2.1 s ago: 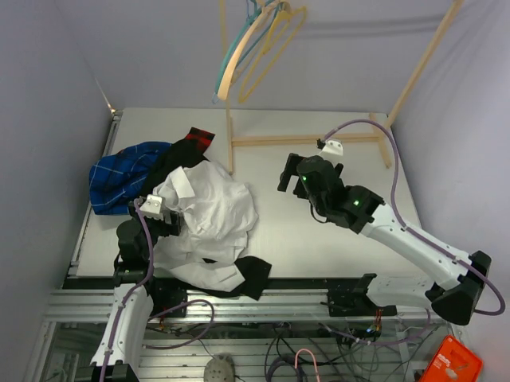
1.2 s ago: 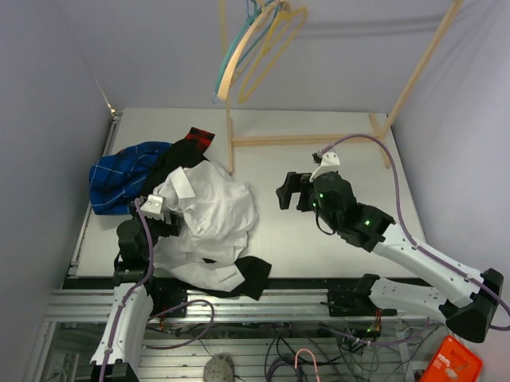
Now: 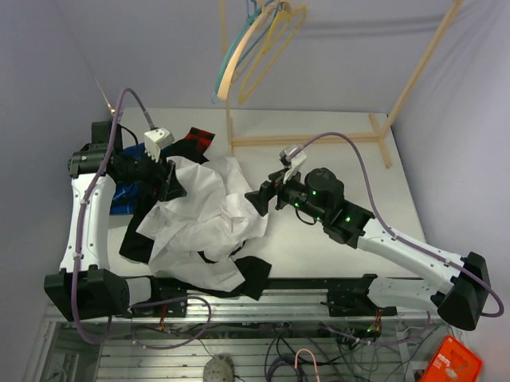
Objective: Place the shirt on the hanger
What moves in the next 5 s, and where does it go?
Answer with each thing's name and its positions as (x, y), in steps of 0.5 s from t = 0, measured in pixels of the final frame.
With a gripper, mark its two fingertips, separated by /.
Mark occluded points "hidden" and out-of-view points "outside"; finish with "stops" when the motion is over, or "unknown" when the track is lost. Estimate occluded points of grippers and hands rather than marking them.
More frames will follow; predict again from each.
robot's left gripper: (170, 178)/(186, 192) (151, 144)/(174, 160) (206, 163)/(223, 175) (220, 177)/(240, 180) (217, 199)/(240, 199) (217, 193)/(242, 195) (216, 205)/(241, 202) (224, 212)/(250, 209) (221, 216)/(234, 215) (241, 180)/(241, 180) (218, 153)/(218, 153)
robot's right gripper: (246, 194)/(268, 176) (268, 200)/(288, 188) (258, 213)/(271, 201) (247, 209)/(255, 199) (262, 205)/(276, 194) (276, 210)/(291, 200) (281, 212)/(294, 203) (281, 213)/(295, 206) (281, 215)/(295, 209) (283, 215)/(297, 209) (286, 187)/(305, 177)

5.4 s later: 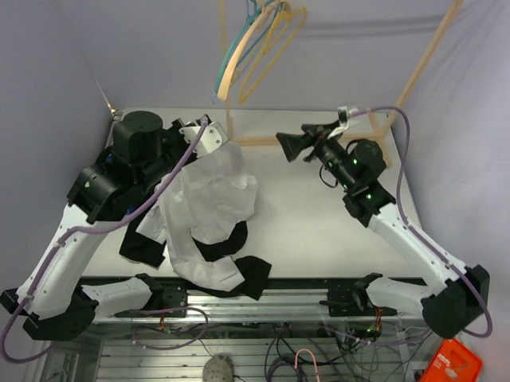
white shirt: (202, 211) (200, 212) (198, 212) (197, 212) (196, 212) (196, 212) (197, 215) (199, 223) stops
yellow plastic hanger: (272, 49) (273, 49) (274, 48) (283, 52) (294, 46) (314, 45) (329, 111) (350, 240) (353, 257) stops
wooden hanger: (244, 46) (242, 45) (240, 43) (244, 47) (246, 51) (256, 56) (262, 54) (272, 50) (282, 45) (284, 42) (280, 46)
teal plastic hanger: (241, 43) (241, 42) (241, 40) (242, 45) (240, 48) (251, 49) (252, 49) (260, 48) (268, 44) stops
robot's left gripper: (193, 135)/(193, 135) (171, 136)/(171, 136) (170, 135)/(170, 135) (165, 134)/(165, 134) (162, 132)/(162, 132) (161, 133)/(161, 133) (169, 149)/(169, 149) (187, 175)/(187, 175) (195, 181)/(195, 181) (199, 179)/(215, 201) (273, 167)/(275, 200)
robot's right gripper: (278, 134)/(302, 125) (266, 48)/(290, 55) (247, 59)/(268, 67) (270, 69)/(281, 73) (283, 46)/(295, 48) (305, 44)/(317, 44) (322, 66)/(334, 65) (356, 122)/(357, 121) (316, 185)/(342, 191) (318, 181)/(341, 191) (405, 147)/(425, 166)

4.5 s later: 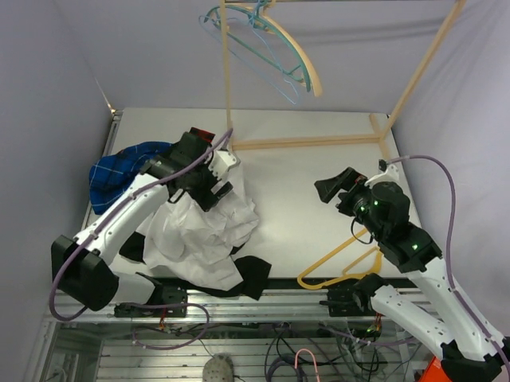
yellow plastic hanger: (353, 257) (353, 257) (353, 257) (353, 257) (353, 257) (347, 240) (298, 212) (294, 210) (284, 215) (290, 243) (291, 247)
wooden hanger: (284, 42) (280, 46) (279, 52) (270, 56) (257, 56) (254, 54) (250, 52) (246, 49) stops
teal plastic hanger: (267, 43) (267, 45) (266, 48) (261, 50) (253, 49) (248, 49) (246, 48) (243, 46) stops
robot's left gripper: (199, 182)/(215, 204) (267, 160)/(270, 194) (326, 229)/(321, 254) (330, 245)/(334, 268) (331, 236)/(340, 259) (318, 210)/(332, 231) (275, 177)/(290, 186) (277, 180)/(290, 191) (284, 187)/(284, 187) (308, 221)/(308, 221) (328, 213)/(325, 239)
robot's right gripper: (318, 181)/(340, 192) (400, 147)/(421, 166) (450, 171)/(463, 194) (448, 171)/(468, 194) (451, 174)/(471, 197) (448, 173)/(469, 196) (398, 173)/(424, 193) (393, 169)/(418, 189) (395, 169)/(422, 189) (399, 170)/(427, 191) (427, 179)/(451, 203)

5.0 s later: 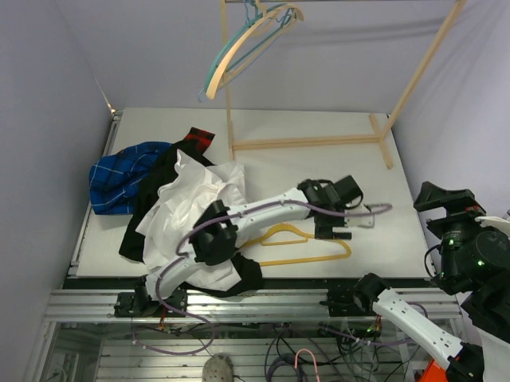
yellow plastic hanger: (291, 247) (291, 247) (291, 247) (291, 247) (292, 250) (304, 255) (321, 259) (333, 262) stops
wooden hanger: (245, 46) (245, 46) (245, 47) (245, 48) (248, 49) (247, 50) (248, 51) (250, 52) stops
robot's left gripper: (326, 208)/(325, 234) (259, 185)/(277, 201) (257, 218)/(275, 236) (264, 224)/(279, 241) (276, 235)/(276, 235) (295, 226)/(295, 226) (307, 174)/(307, 174) (289, 233)/(297, 254) (305, 238)/(317, 256) (315, 238)/(328, 257) (318, 237)/(331, 256)
robot's right gripper: (428, 181)/(452, 205) (417, 186)/(439, 208) (410, 188)/(431, 210) (410, 189)/(430, 211) (414, 191)/(433, 213) (418, 193)/(436, 215) (375, 196)/(406, 206) (386, 188)/(419, 196) (393, 190)/(422, 201) (406, 189)/(432, 203) (411, 189)/(435, 204)

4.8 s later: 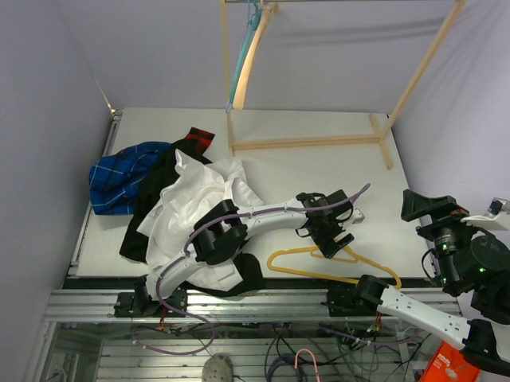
yellow plastic hanger: (333, 262) (331, 258) (330, 257) (320, 225) (304, 210) (292, 208) stops
robot's left gripper: (319, 239)/(331, 259) (322, 234)/(329, 247) (321, 237)/(323, 243) (313, 205)/(314, 210) (298, 191)/(298, 193) (280, 193)/(280, 193) (282, 190)/(282, 190) (282, 192)/(282, 192) (282, 195)/(282, 195) (282, 192)/(282, 193) (286, 195)/(287, 197)
robot's right gripper: (408, 189)/(433, 203) (414, 190)/(437, 205) (426, 192)/(446, 207) (432, 192)/(452, 208) (366, 197)/(398, 203) (378, 191)/(409, 191) (377, 180)/(420, 179) (365, 161)/(399, 159) (349, 167)/(382, 172) (373, 132)/(405, 148) (337, 187)/(362, 193)

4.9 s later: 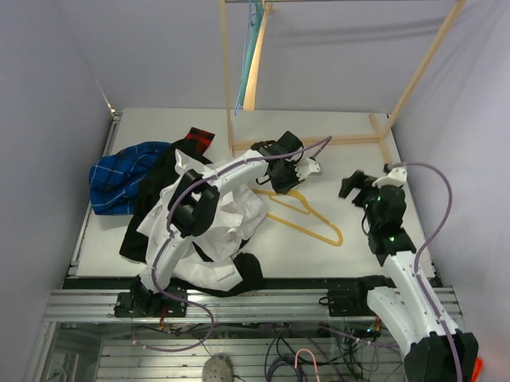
yellow plastic hanger: (289, 208) (289, 208) (288, 201) (288, 200) (288, 200) (287, 203) (286, 209) (286, 216) stops
robot's left gripper: (286, 193)/(287, 195) (286, 198)/(288, 204) (286, 188)/(291, 208) (285, 174)/(290, 195) (274, 169)/(280, 188) (278, 192)/(278, 197) (278, 196)/(278, 196) (273, 197)/(273, 197) (270, 191)/(272, 210) (284, 192)/(287, 212) (293, 192)/(296, 212)
robot's right gripper: (344, 179)/(371, 187) (324, 202)/(345, 207) (322, 202)/(342, 207) (322, 202)/(342, 207) (321, 202)/(341, 208) (318, 205)/(338, 212) (309, 192)/(329, 194) (297, 199)/(314, 198) (302, 192)/(320, 192) (318, 186)/(338, 189) (325, 185)/(347, 189)

